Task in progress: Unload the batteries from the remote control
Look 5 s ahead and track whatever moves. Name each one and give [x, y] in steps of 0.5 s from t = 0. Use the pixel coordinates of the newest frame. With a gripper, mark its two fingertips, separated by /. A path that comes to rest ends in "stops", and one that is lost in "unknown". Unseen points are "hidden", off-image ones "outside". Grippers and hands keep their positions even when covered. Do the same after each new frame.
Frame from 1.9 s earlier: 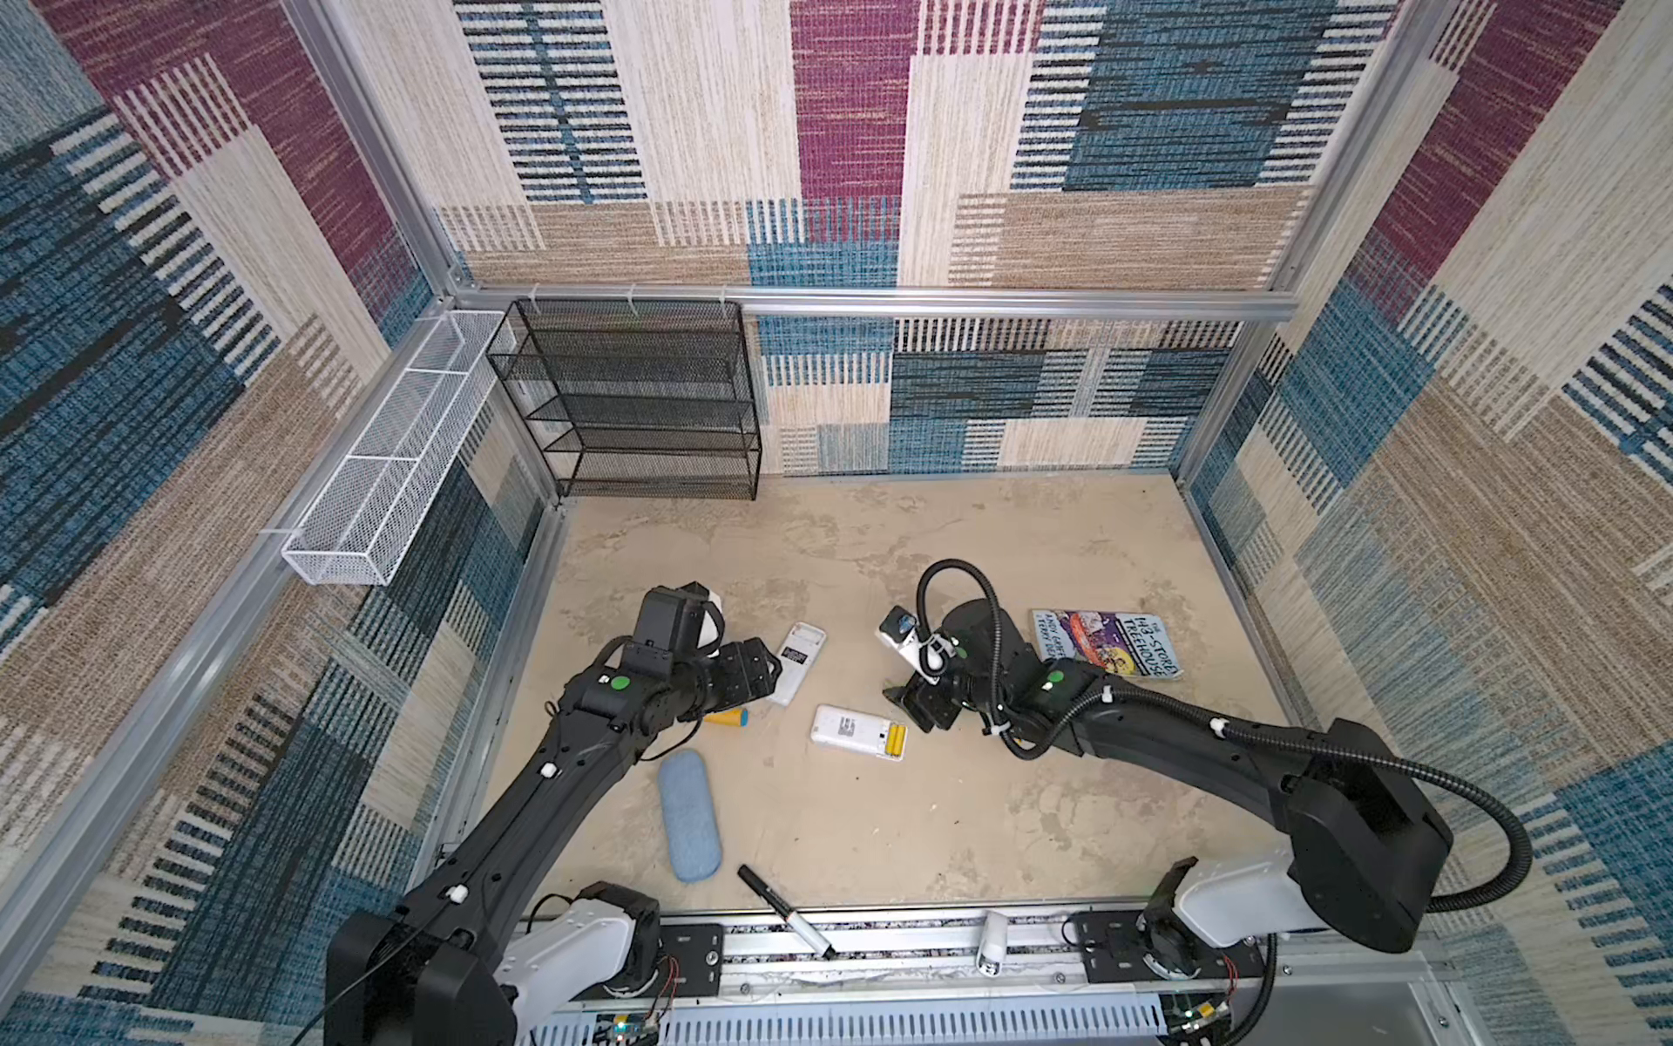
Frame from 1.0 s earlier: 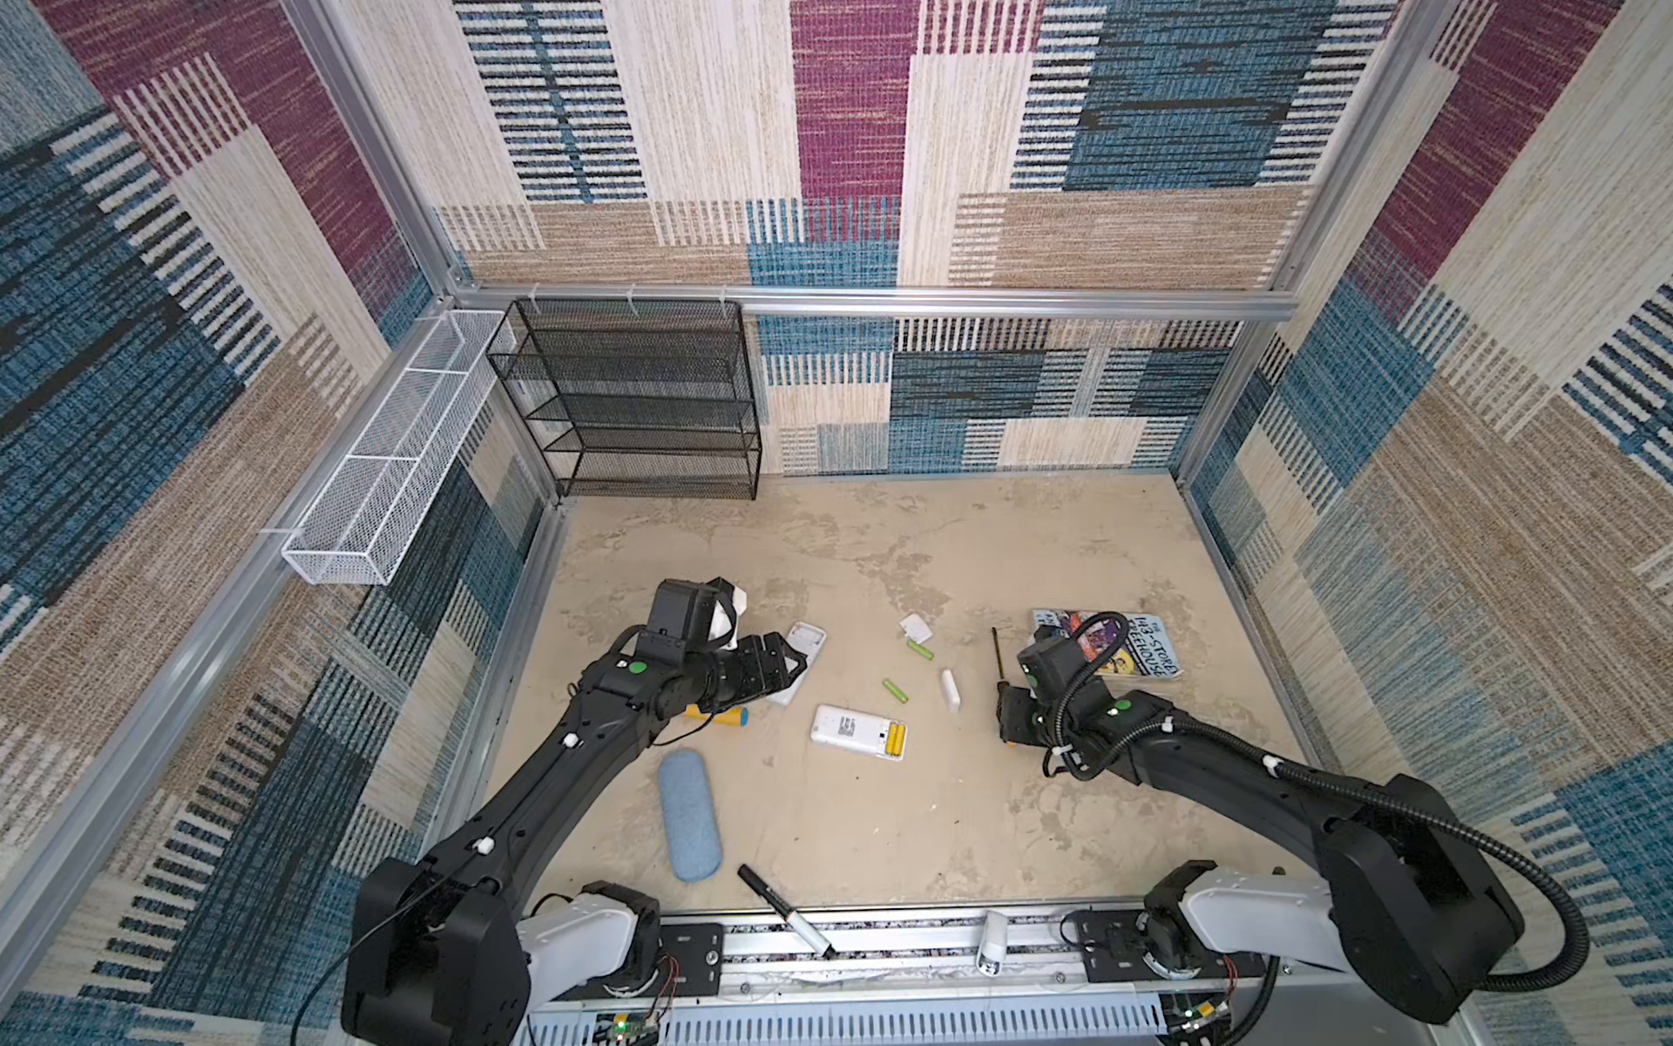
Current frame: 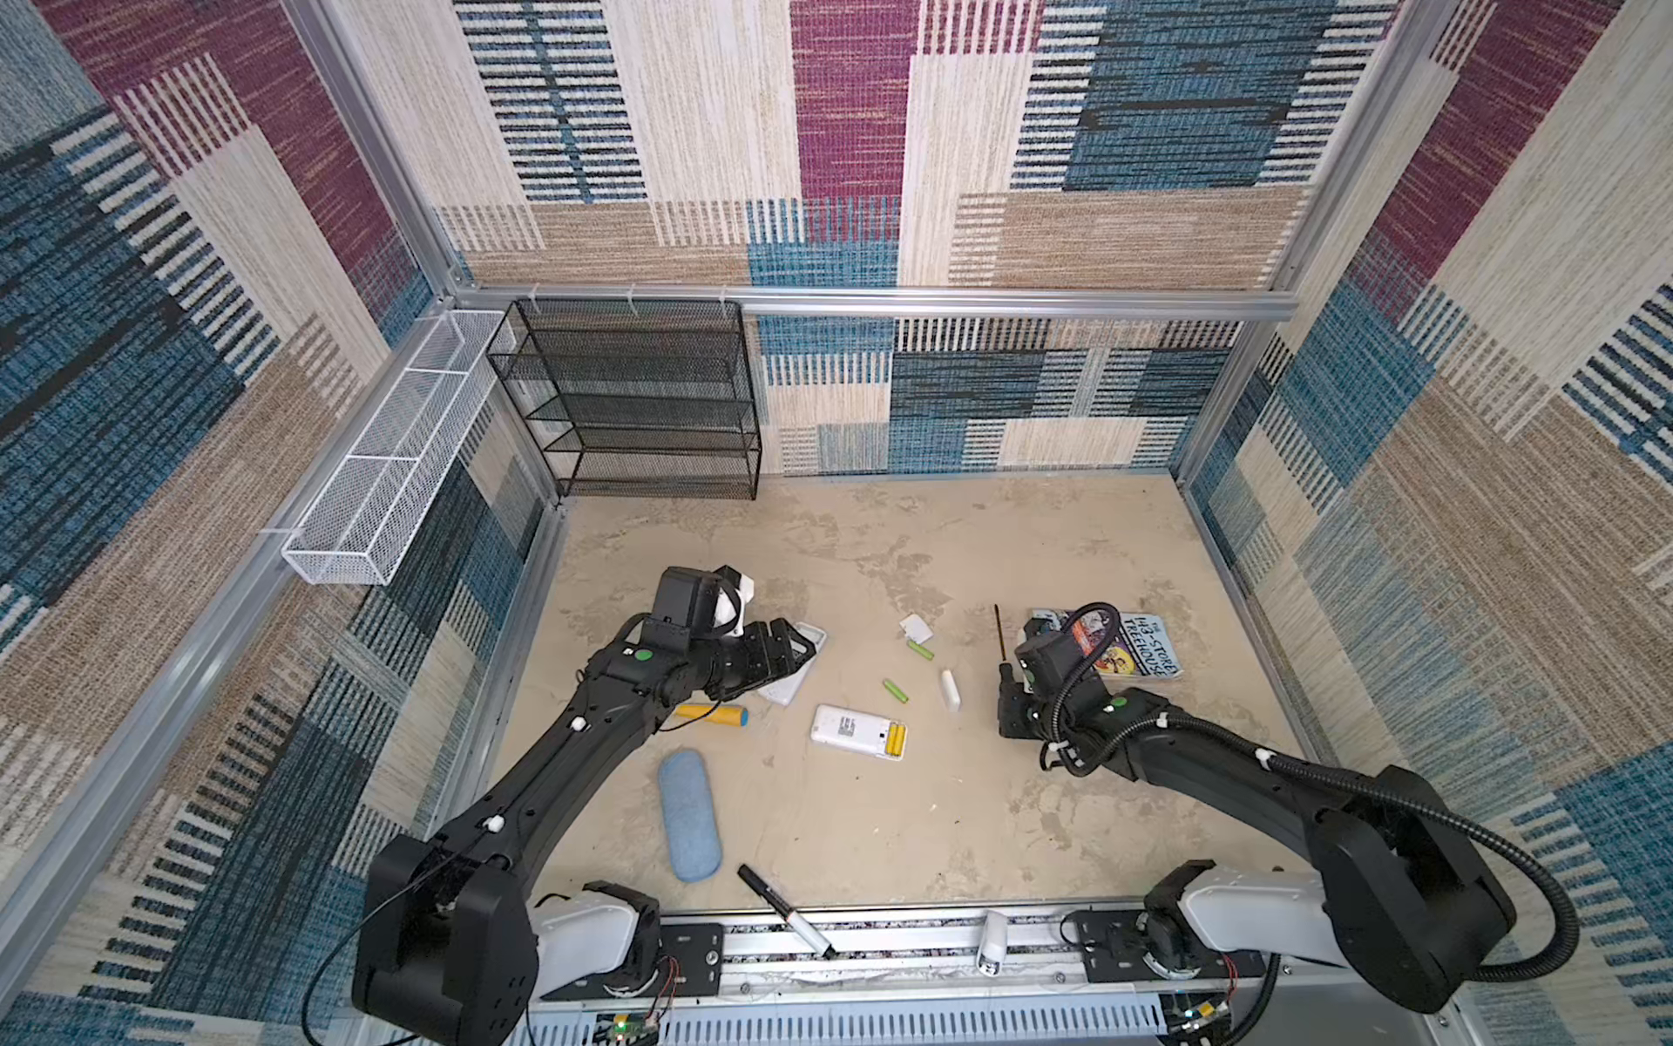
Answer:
black and yellow screwdriver: [1006, 667] [972, 636] [932, 647] [894, 656] [894, 656] [892, 656] [894, 649] [894, 643] stops
robot's left gripper: [771, 668]/[813, 649] [783, 666]/[822, 646] [812, 658]/[847, 640] [838, 613]/[861, 598] [858, 598]/[864, 592] [860, 601]/[862, 599] [852, 592]/[854, 589] [844, 585]/[844, 582] stops
robot's right gripper: [1001, 704]/[1016, 705] [974, 679]/[988, 676] [924, 688]/[937, 681] [902, 692]/[915, 684] [900, 692]/[912, 684] [902, 697]/[915, 688] [900, 698]/[943, 656] [912, 680]/[941, 650] [910, 673]/[930, 650] [900, 664]/[917, 644] [898, 660]/[911, 645]

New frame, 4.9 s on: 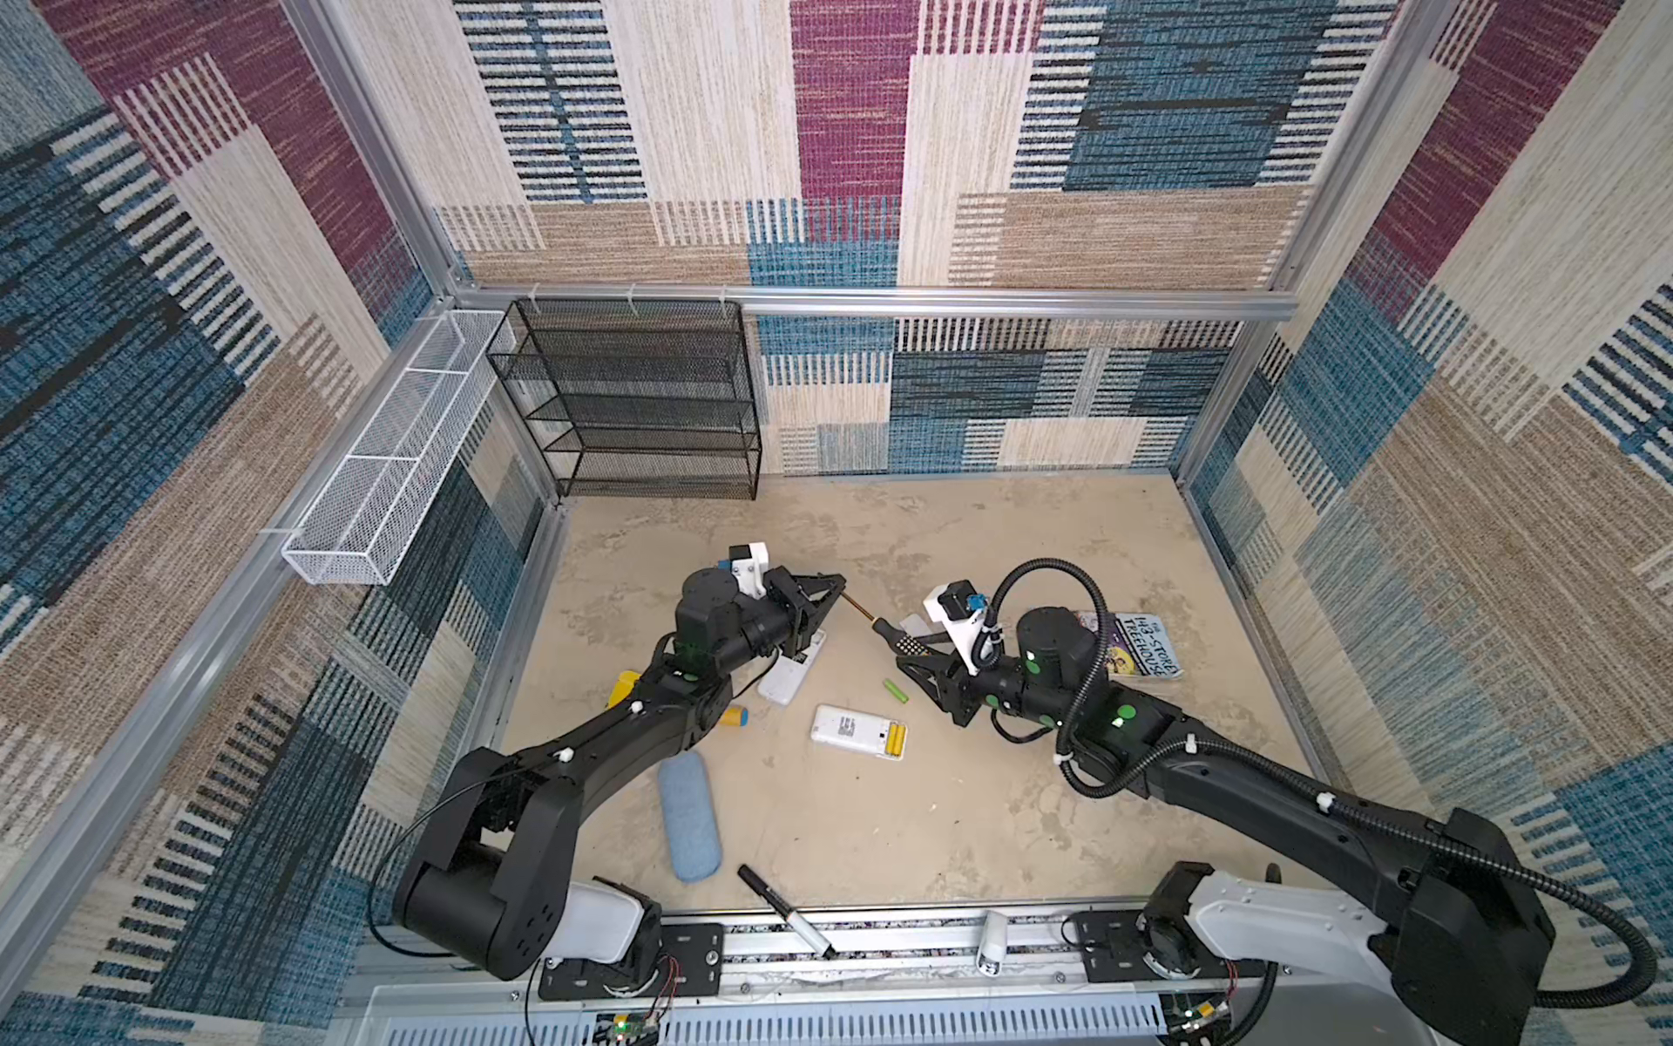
black and yellow screwdriver: [894, 635] [894, 635] [915, 631] [938, 630] [923, 608] [927, 615] [935, 628] [945, 643] [954, 654] stops
robot's left gripper: [842, 582]/[843, 579] [840, 583]/[841, 578] [812, 601]/[845, 574] [782, 649]/[829, 647] [793, 674]/[839, 695] [811, 682]/[844, 721] [811, 700]/[826, 749] [820, 712]/[831, 759] [825, 697]/[832, 745] [832, 679]/[839, 730] [843, 673]/[846, 724]
robot's right gripper: [897, 662]/[912, 644] [899, 656]/[911, 643] [929, 662]/[943, 650] [952, 664]/[967, 655] [933, 632]/[949, 624] [939, 646]/[955, 638] [944, 655]/[959, 646] [958, 671]/[974, 662] [966, 685]/[981, 676] stops

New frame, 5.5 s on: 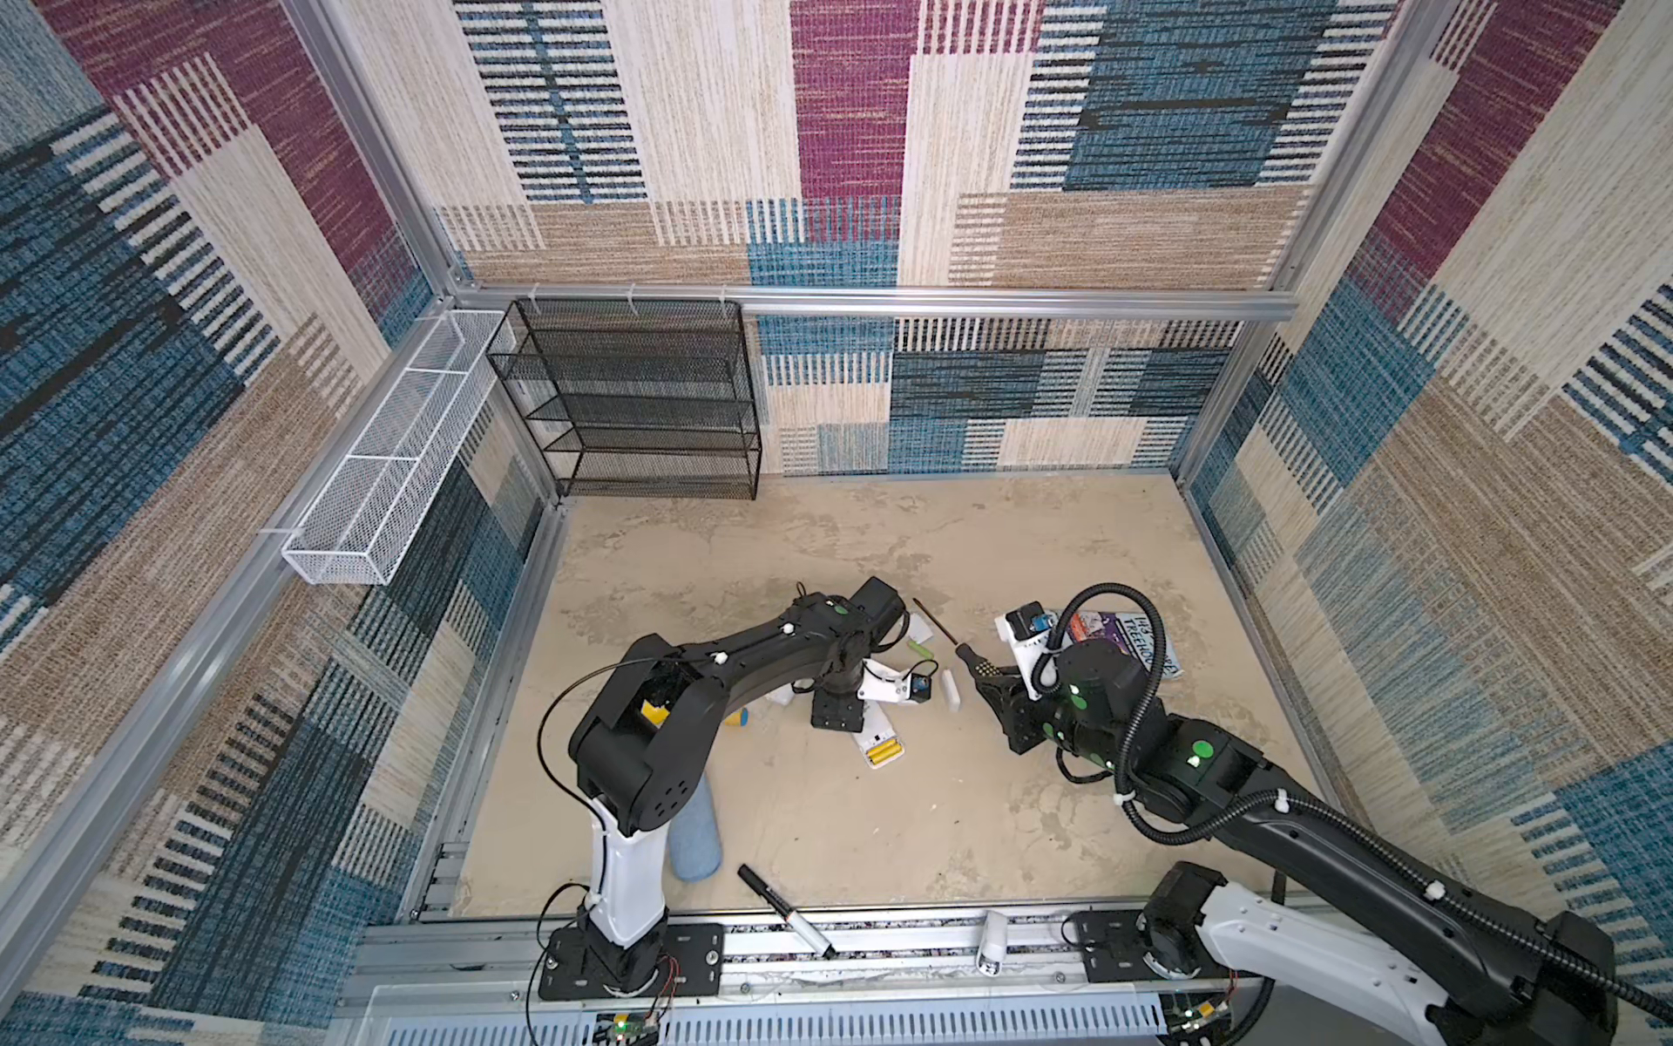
black and yellow screwdriver: [965, 651] [966, 649] [955, 670] [944, 702] [940, 720] [937, 709] [934, 698] [944, 690] [958, 683] [969, 679] [962, 696]
yellow battery: [886, 756] [889, 756] [890, 756] [889, 756] [890, 754] [898, 747] [905, 739] [908, 734] [909, 729] stops
yellow battery: [884, 751] [887, 749] [887, 749] [886, 751] [887, 749] [893, 743] [898, 737] [901, 732] stops
robot's left gripper: [850, 675]/[844, 726] [859, 675]/[851, 725] [835, 685]/[835, 737] [826, 661]/[834, 715] [822, 653]/[834, 715] [821, 653]/[835, 721] [819, 671]/[826, 741] [847, 677]/[848, 743] [847, 692]/[846, 750] [837, 709]/[840, 750] [801, 708]/[811, 751]
robot's right gripper: [978, 683]/[993, 674] [980, 681]/[995, 673] [972, 695]/[986, 686] [953, 738]/[966, 730] [948, 742]/[961, 735] [933, 740]/[946, 732] [924, 730]/[936, 721] [974, 703]/[989, 697] [983, 701]/[999, 696] [982, 704]/[998, 700] [975, 729]/[990, 724]

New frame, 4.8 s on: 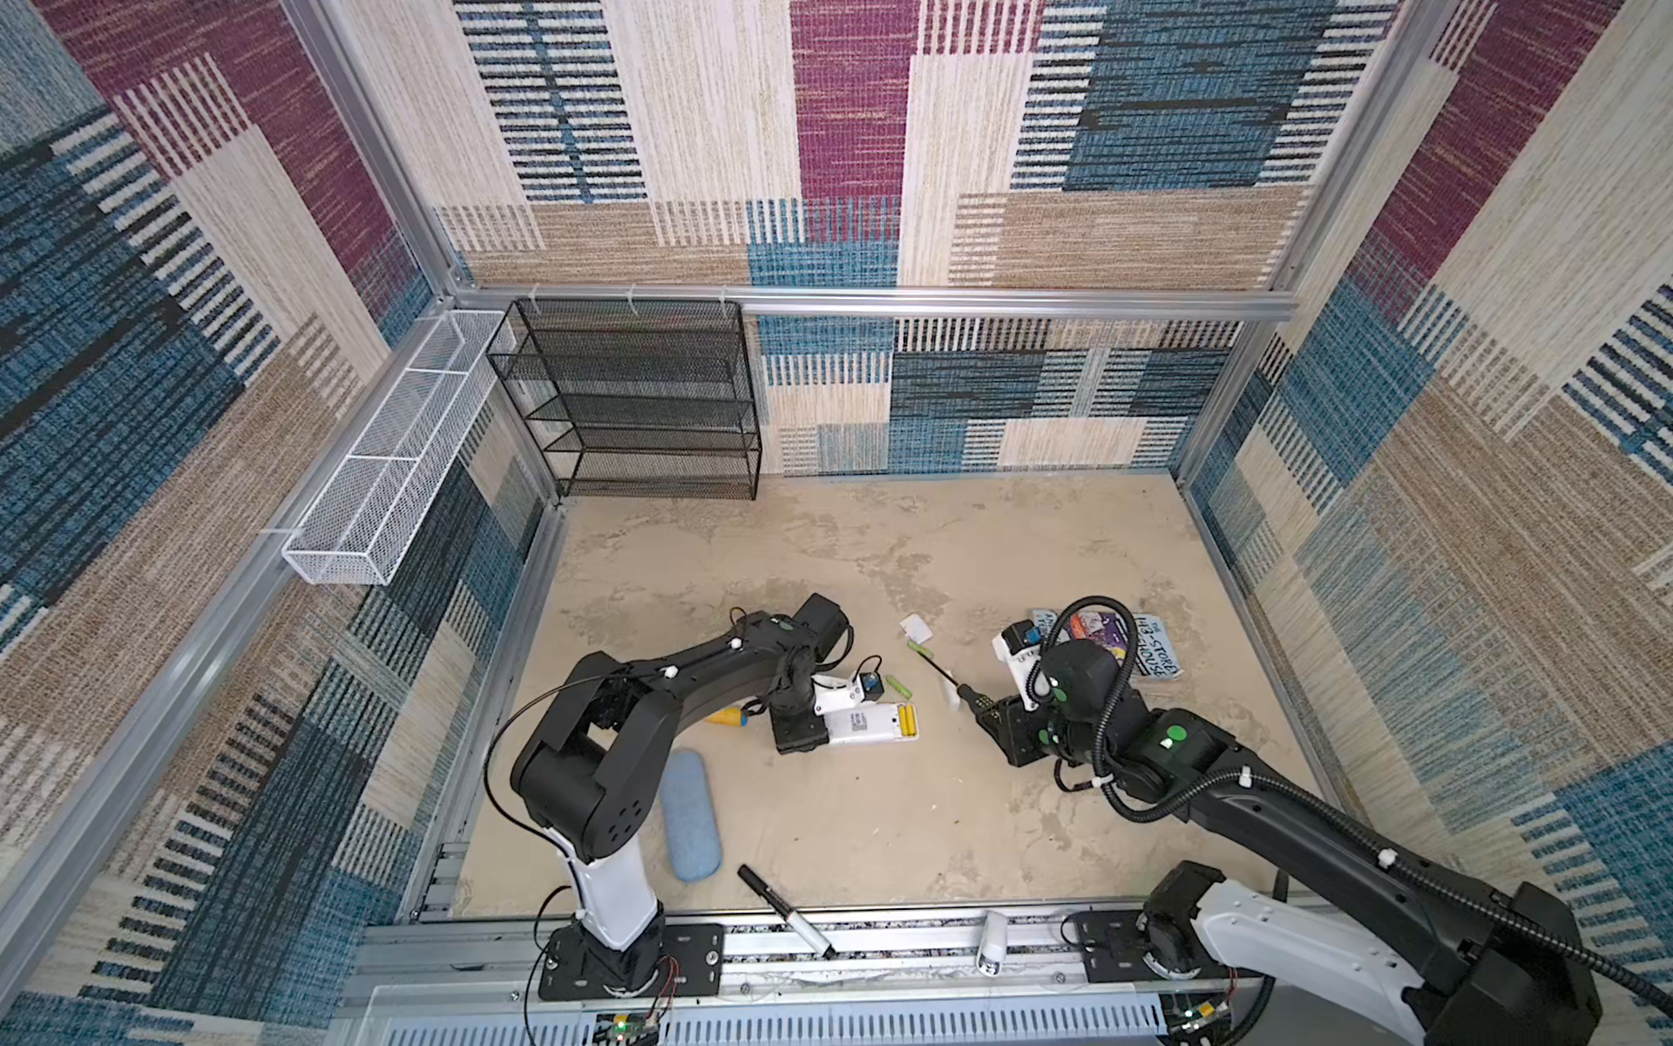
black and yellow screwdriver: [962, 690] [962, 703] [962, 703] [956, 711] [943, 729] [930, 748] stops
yellow battery: [910, 719] [910, 719] [912, 719] [895, 709] [885, 706] stops
yellow battery: [902, 719] [902, 719] [904, 719] [889, 711] [879, 707] stops
robot's left gripper: [801, 711]/[809, 750] [827, 705]/[837, 751] [838, 706]/[848, 746] [828, 709]/[836, 742] [804, 709]/[814, 742] stops
robot's right gripper: [976, 718]/[991, 713] [974, 728]/[989, 723] [974, 727]/[988, 723] [974, 732]/[989, 727] [953, 760]/[967, 753] [940, 769]/[954, 760] stops

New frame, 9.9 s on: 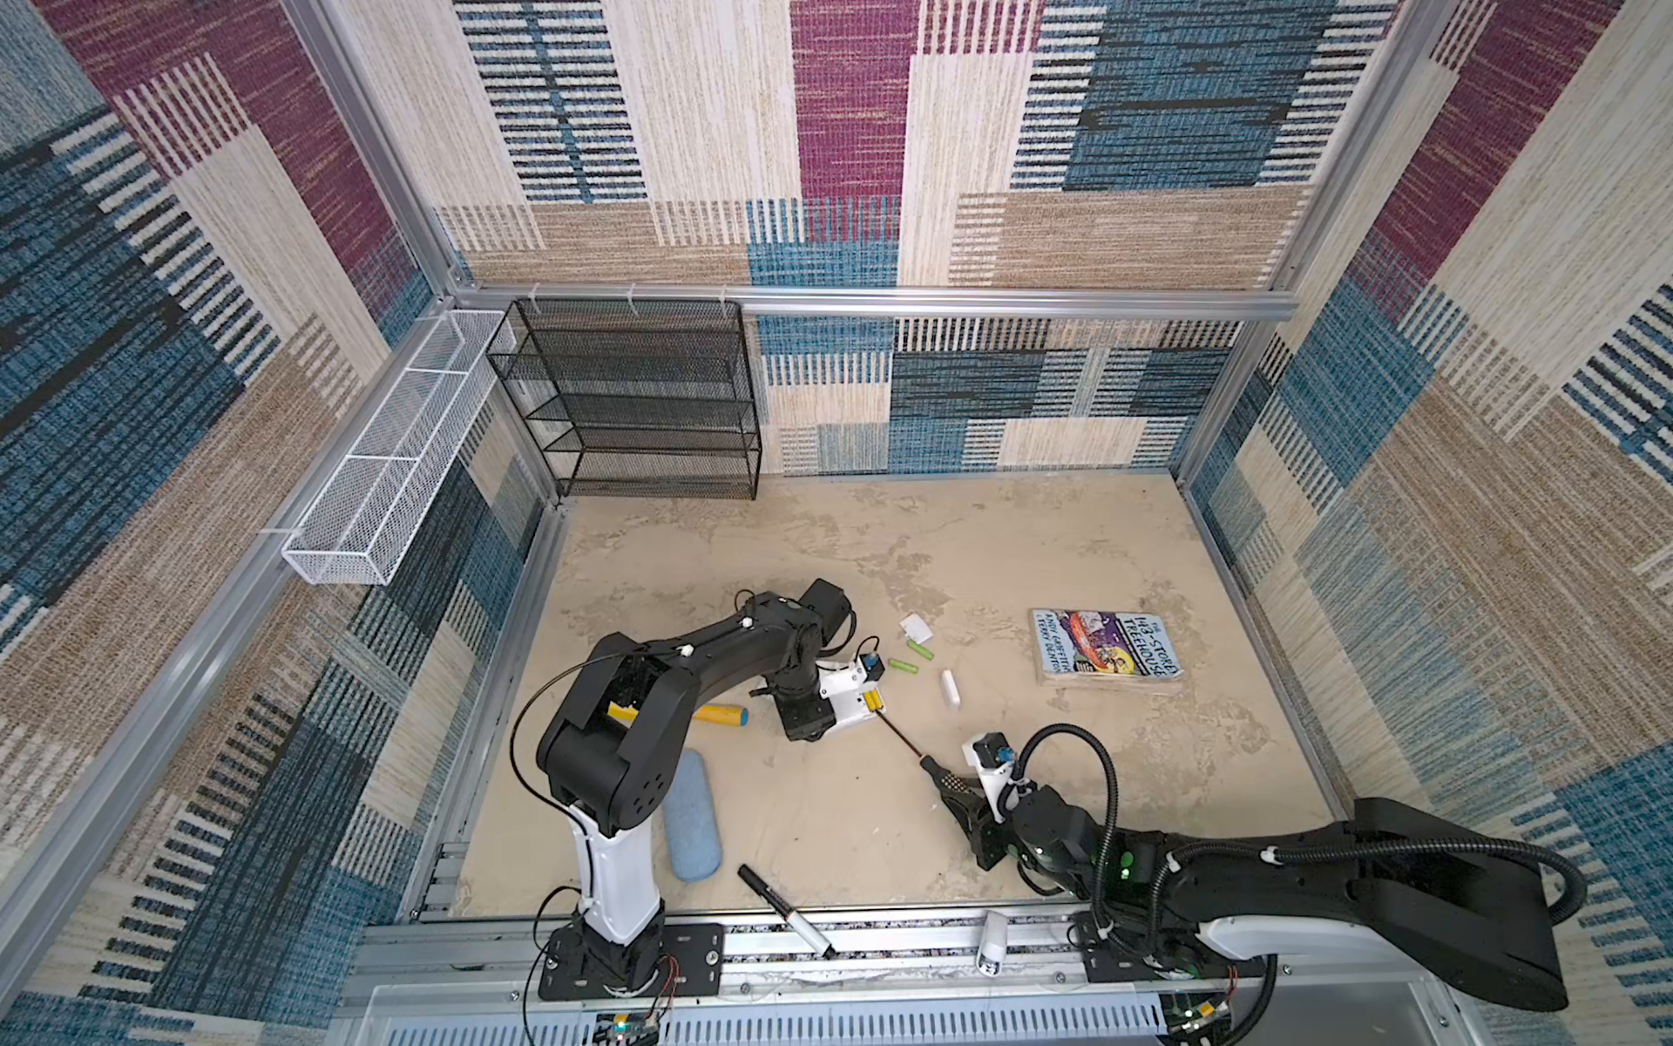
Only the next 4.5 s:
yellow battery: [878, 703] [876, 701] [873, 698] [868, 693] [872, 693] [882, 709] [911, 740] [935, 751] stops

